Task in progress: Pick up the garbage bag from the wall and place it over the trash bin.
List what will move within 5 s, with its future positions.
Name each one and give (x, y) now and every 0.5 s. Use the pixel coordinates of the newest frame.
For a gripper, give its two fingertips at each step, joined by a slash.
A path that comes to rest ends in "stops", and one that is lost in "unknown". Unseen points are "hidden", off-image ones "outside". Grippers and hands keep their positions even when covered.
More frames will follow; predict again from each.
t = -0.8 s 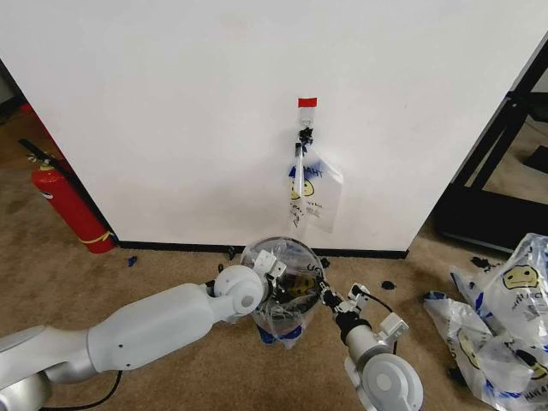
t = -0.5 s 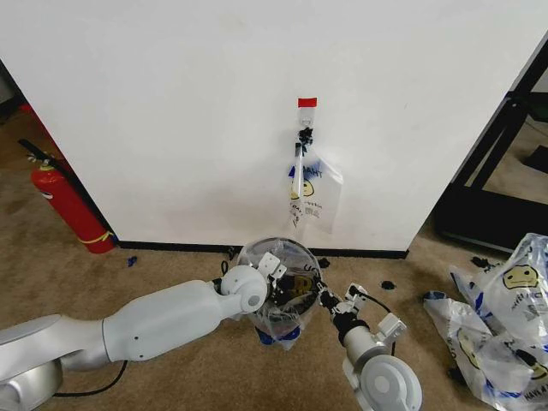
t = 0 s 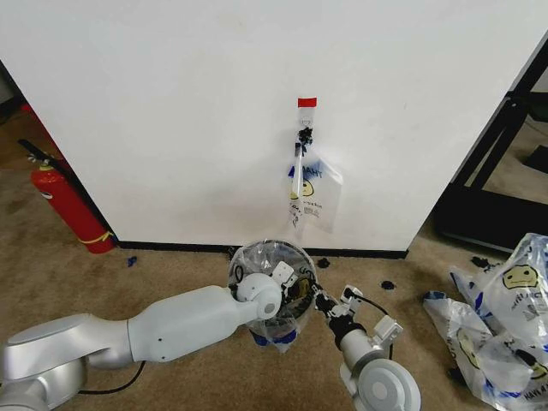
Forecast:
translucent printed plastic bag: (272, 293) (271, 294) (275, 296) (279, 295) (284, 292) (292, 297) (297, 302) (300, 303) stops
red trash bin: (273, 290) (271, 292) (276, 294) (281, 295) (286, 294) (293, 298) (298, 303) stops
robot's left gripper: (286, 298)/(286, 298) (286, 303)/(286, 303) (285, 308)/(285, 308) (289, 287)/(289, 287) (277, 240)/(277, 240) (236, 218)/(249, 221) (221, 234)/(252, 240) (214, 246)/(248, 252) (215, 252)/(250, 259) stops
robot's right gripper: (313, 280)/(313, 280) (312, 280)/(312, 280) (310, 281)/(310, 281) (318, 280)/(318, 280) (322, 281)/(322, 281) (333, 291)/(333, 291) (343, 299)/(337, 293) (356, 302)/(338, 288) (378, 310)/(350, 303) (379, 303)/(349, 311) (372, 297)/(348, 313)

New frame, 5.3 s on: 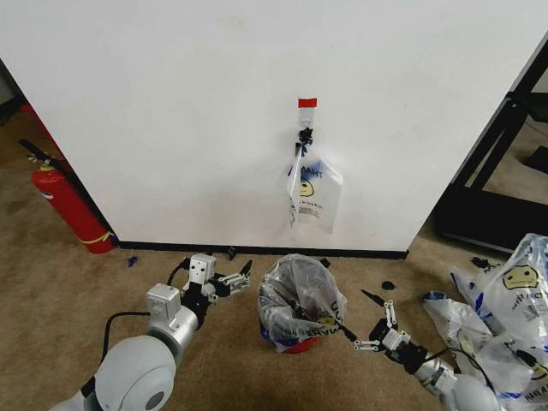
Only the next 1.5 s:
robot's left gripper: (213, 254)/(248, 261) (210, 254)/(245, 261) (177, 246)/(212, 246) (149, 262)/(188, 261)
robot's right gripper: (363, 293)/(341, 322) (383, 289)/(363, 319) (463, 305)/(421, 300) (460, 295)/(413, 291)

